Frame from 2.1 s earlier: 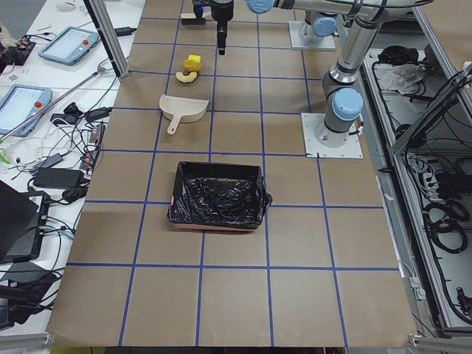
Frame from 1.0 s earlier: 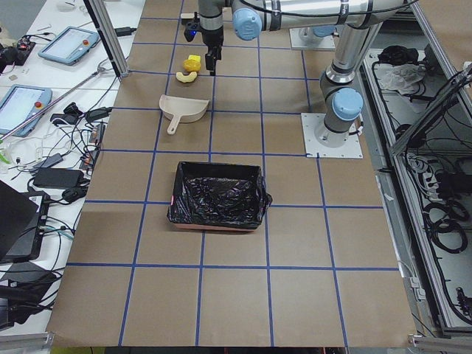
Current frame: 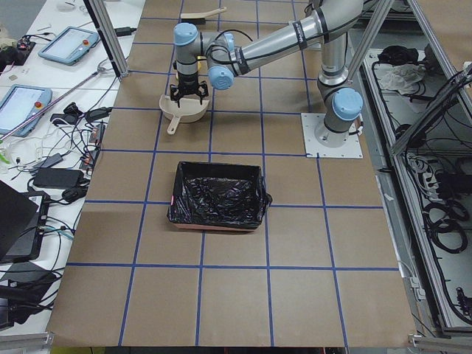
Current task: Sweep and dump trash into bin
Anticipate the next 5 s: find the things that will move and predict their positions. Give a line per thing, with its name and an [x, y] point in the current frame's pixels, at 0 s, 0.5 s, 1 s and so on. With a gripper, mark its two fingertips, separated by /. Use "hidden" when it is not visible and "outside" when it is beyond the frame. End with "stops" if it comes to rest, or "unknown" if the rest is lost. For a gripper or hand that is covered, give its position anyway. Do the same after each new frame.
hand brush with black bristles: [198, 17] [198, 17] [198, 17] [198, 17] [198, 17] [197, 16] [196, 14] [196, 15] [198, 20] [201, 27] [204, 34]
robot's left gripper: [180, 107]/[200, 105] [166, 111]/[185, 116] [161, 123]/[180, 128] [166, 130]/[186, 132] [165, 129]/[184, 130] [167, 129]/[184, 130] [169, 131]/[182, 132] [172, 132]/[178, 132] [173, 132]/[176, 132] [172, 132]/[178, 132] [169, 130]/[181, 131]
robot's right gripper: outside outside [225, 9]/[223, 1] [223, 18]/[222, 9] [223, 19]/[222, 11] [223, 19]/[222, 14] [221, 17]/[221, 14] [219, 14]/[218, 11] [221, 21]/[221, 18] [227, 28]/[227, 26] [230, 35]/[230, 32]

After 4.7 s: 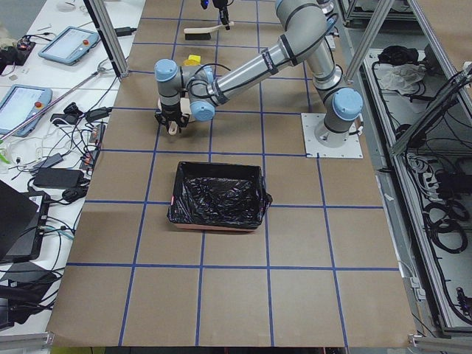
beige dustpan: [182, 110] [182, 109] [181, 108] [181, 106] [181, 103] stops
hand brush with black bristles: [203, 32] [204, 36] [205, 40] [204, 44] [204, 48] [203, 51] [203, 52] [202, 53] [201, 57] [199, 61] [198, 65]
robot's left gripper: [170, 131]/[180, 132] [170, 128]/[181, 129] [171, 128]/[180, 128] [172, 127]/[179, 128] [171, 123]/[178, 124] [171, 119]/[178, 120] stops
robot's right gripper: [228, 32]/[229, 29] [231, 37]/[231, 34] [229, 41]/[230, 38] [227, 47]/[227, 44] [228, 51]/[229, 48] [228, 56]/[229, 53] [227, 56]/[228, 54] [227, 56]/[228, 54] [225, 57]/[227, 54] [224, 63]/[225, 60] [221, 69]/[223, 66]

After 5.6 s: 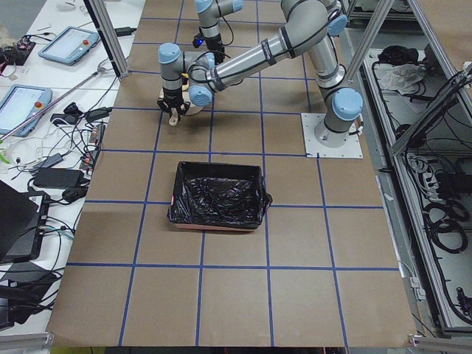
hand brush with black bristles: [198, 70] [198, 74] [198, 77] [198, 79] [198, 79] [197, 75] [198, 66] [199, 58] [197, 43] [192, 23] [189, 9]
robot's right gripper: [221, 74]/[223, 72] [220, 81]/[222, 78] [220, 86]/[222, 83] [220, 92]/[223, 89] [221, 95]/[224, 92] [221, 89]/[223, 87] [224, 83]/[227, 81] [228, 70]/[230, 67] [225, 44]/[226, 41] [219, 20]/[220, 17] [214, 6]/[214, 3]

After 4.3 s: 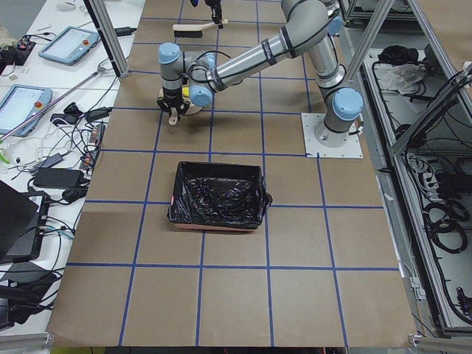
beige dustpan: [182, 100] [181, 99] [180, 97] [178, 90] [177, 88] [177, 86] [176, 84] [188, 110] [202, 140] [215, 171] [223, 198]
hand brush with black bristles: [194, 29] [190, 14] [188, 6] [191, 10] [193, 12] [195, 14] [197, 15] stops
toy croissant: [177, 97] [175, 96] [172, 92] [168, 87] [169, 86] [170, 85] [171, 84] [181, 111] [193, 141] [204, 169] hidden
yellow sponge piece: [189, 92] [188, 91] [188, 88] [188, 82] [190, 82] [191, 83] [193, 83] [205, 110] [219, 141] [231, 171] [239, 198]
robot's left gripper: [172, 119]/[179, 120] [172, 118]/[179, 119] [172, 117]/[179, 118] [170, 112]/[177, 113] [167, 106]/[175, 107] [170, 104]/[178, 104] [176, 110]/[184, 110] [182, 139]/[191, 139] [193, 177]/[202, 178] [204, 204]/[213, 205] [209, 227]/[219, 229]
robot's right gripper: [221, 29]/[222, 26] [216, 9]/[216, 6] [214, 7]/[214, 4] [215, 12]/[215, 9] [217, 16]/[217, 14] [218, 16]/[218, 14] [219, 16]/[219, 14] [221, 17]/[221, 14] [221, 18]/[221, 12] [220, 17]/[220, 9] [219, 3]/outside

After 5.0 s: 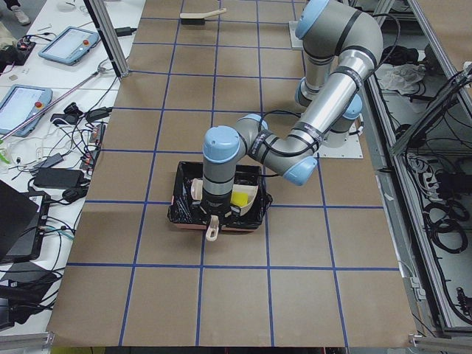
beige dustpan: [223, 199] [223, 203] [223, 206] [222, 208] [216, 208] [208, 196] [199, 175] [189, 155] [182, 128] [178, 119] [175, 112]
yellow sponge piece: [239, 198] [236, 194] [233, 190] [238, 190] stops
robot's left gripper: [209, 228]/[219, 229] [214, 230]/[225, 231] [213, 227]/[223, 227] [212, 227]/[223, 227] [204, 215]/[215, 214] [199, 207]/[210, 207] [180, 190]/[191, 192] [182, 175]/[192, 176] [173, 149]/[182, 150] [169, 138]/[177, 139] [163, 130]/[170, 131]
robot's right gripper: [219, 2]/outside outside outside [229, 1]/outside [230, 2]/outside stops

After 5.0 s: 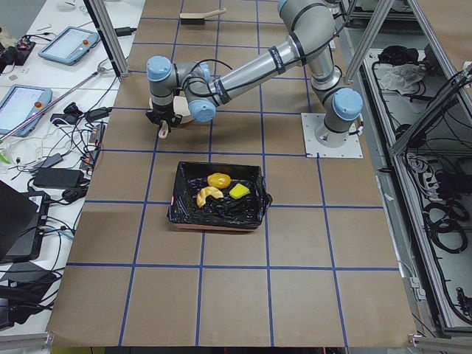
robot's left gripper: [163, 130]/[170, 131] [164, 129]/[171, 130] [165, 127]/[172, 128] [166, 128]/[173, 129] [167, 128]/[174, 129] [168, 128]/[175, 129] [161, 125]/[181, 128] [161, 116]/[181, 118] [168, 96]/[188, 91] [194, 88]/[207, 77] [213, 75]/[215, 61]

